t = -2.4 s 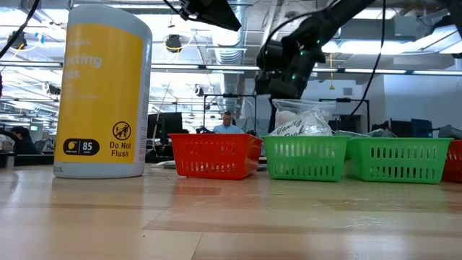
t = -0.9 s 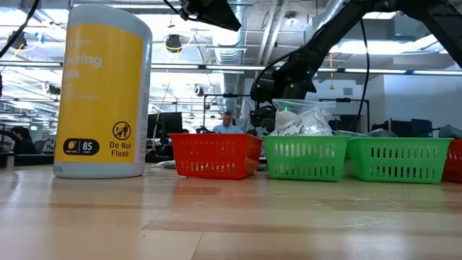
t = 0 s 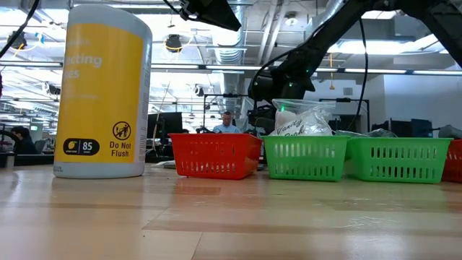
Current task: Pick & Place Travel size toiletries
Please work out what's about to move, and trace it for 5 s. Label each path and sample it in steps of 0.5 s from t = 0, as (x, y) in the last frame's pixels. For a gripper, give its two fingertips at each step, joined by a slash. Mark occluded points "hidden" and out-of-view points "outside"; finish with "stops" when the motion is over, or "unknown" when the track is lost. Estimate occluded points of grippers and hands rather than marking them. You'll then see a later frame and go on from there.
clear bag with dark and white toiletries: (263, 165) (263, 165) (263, 165) (263, 165) (263, 165) (263, 165) (264, 152) (275, 122) (316, 86) (357, 77) (386, 98)
robot's left gripper: (239, 29)/(240, 28) (239, 29)/(240, 28) (239, 29)/(240, 28) (239, 29)/(240, 29) (239, 29)/(240, 29) (239, 29)/(240, 29) (238, 29)/(240, 29) (237, 32)/(238, 32) (231, 26)/(232, 26) stops
robot's right gripper: (264, 165)/(268, 166) (250, 162)/(253, 163) (247, 159)/(252, 160) (248, 160)/(256, 162) (253, 166)/(260, 167) (256, 165)/(256, 165) (259, 143)/(259, 143) (279, 120)/(279, 120) (315, 75)/(315, 75) (363, 67)/(363, 67) (398, 86)/(398, 86)

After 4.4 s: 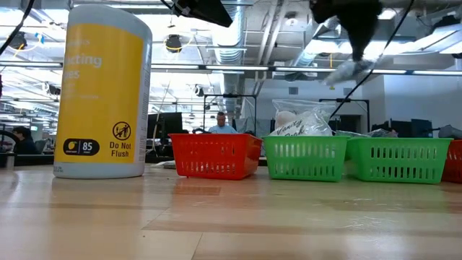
clear bag with dark and white toiletries: (349, 72) (388, 98) (380, 101) (380, 118) (381, 125) (384, 130) stops
robot's left gripper: (230, 25)/(231, 24) (231, 25)/(231, 24) (230, 25)/(231, 24) (230, 25)/(231, 25) (230, 25)/(231, 25) (230, 25)/(231, 25) (219, 10)/(220, 10) outside outside outside outside
robot's right gripper: (351, 63)/(351, 63) (395, 83)/(395, 83) (388, 86)/(388, 86) (393, 105)/(393, 105) (395, 120)/(395, 120) (396, 126)/(397, 122) (393, 118)/(396, 113) (391, 112)/(394, 108) (390, 110)/(393, 106) (388, 110)/(391, 107) (385, 109)/(388, 106)

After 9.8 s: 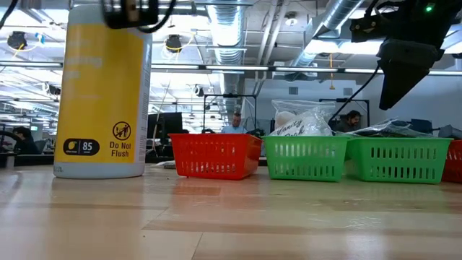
small clear plastic packet: hidden hidden hidden (230, 84) (229, 97) (228, 131) (224, 158) stops
robot's left gripper: outside outside (235, 60)/(236, 56) (231, 86)/(232, 83) (230, 88)/(232, 85) (229, 91)/(233, 86) (226, 92)/(229, 89) (202, 108)/(205, 106) (187, 125)/(190, 123) (177, 145)/(181, 143) (178, 165)/(182, 164)
robot's right gripper: (381, 110)/(383, 107) (381, 110)/(383, 107) (380, 110)/(383, 107) (378, 109)/(381, 105) (378, 109)/(380, 105) (378, 109)/(380, 105) (378, 109)/(380, 105) (373, 109)/(376, 106) (366, 109)/(369, 107) (353, 108)/(356, 106) (344, 108)/(347, 106)

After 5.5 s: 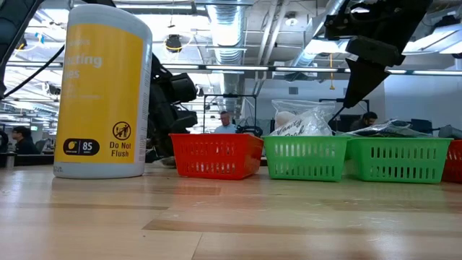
robot's left gripper: (181, 166)/(185, 165) (184, 167)/(184, 167) (188, 153)/(190, 153) (187, 166)/(193, 165) (186, 172)/(190, 173) (187, 165)/(187, 165) (194, 160)/(198, 160) (189, 166)/(196, 166) (182, 174)/(184, 174) (182, 164)/(182, 164) (172, 153)/(174, 151)

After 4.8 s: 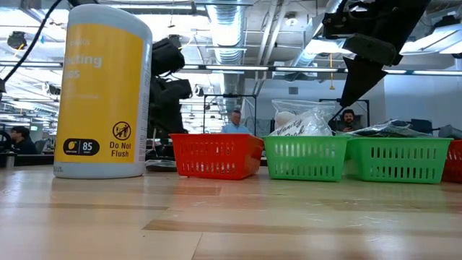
plastic-wrapped grey toiletry kit: (162, 165) (162, 165) (160, 166) (157, 160) (159, 142) (178, 102) (198, 62) (201, 40) (204, 38) (208, 39) (210, 41)
robot's left gripper: (186, 142)/(187, 141) (162, 162)/(166, 158) (152, 174)/(153, 174) (156, 162)/(156, 162) (166, 144)/(166, 144) (183, 90)/(183, 90) (195, 59)/(195, 59) (192, 36)/(192, 36) (195, 36)/(195, 36) (199, 30)/(199, 30) (203, 34)/(203, 34)
robot's right gripper: (341, 107)/(344, 105) (340, 107)/(343, 105) (340, 106)/(343, 105) (339, 106)/(342, 105) (341, 112)/(344, 110) (321, 108)/(325, 107) (256, 70)/(262, 73) (230, 26)/(236, 34) (226, 10)/(230, 20) (221, 22)/(226, 31) (211, 30)/(216, 38)

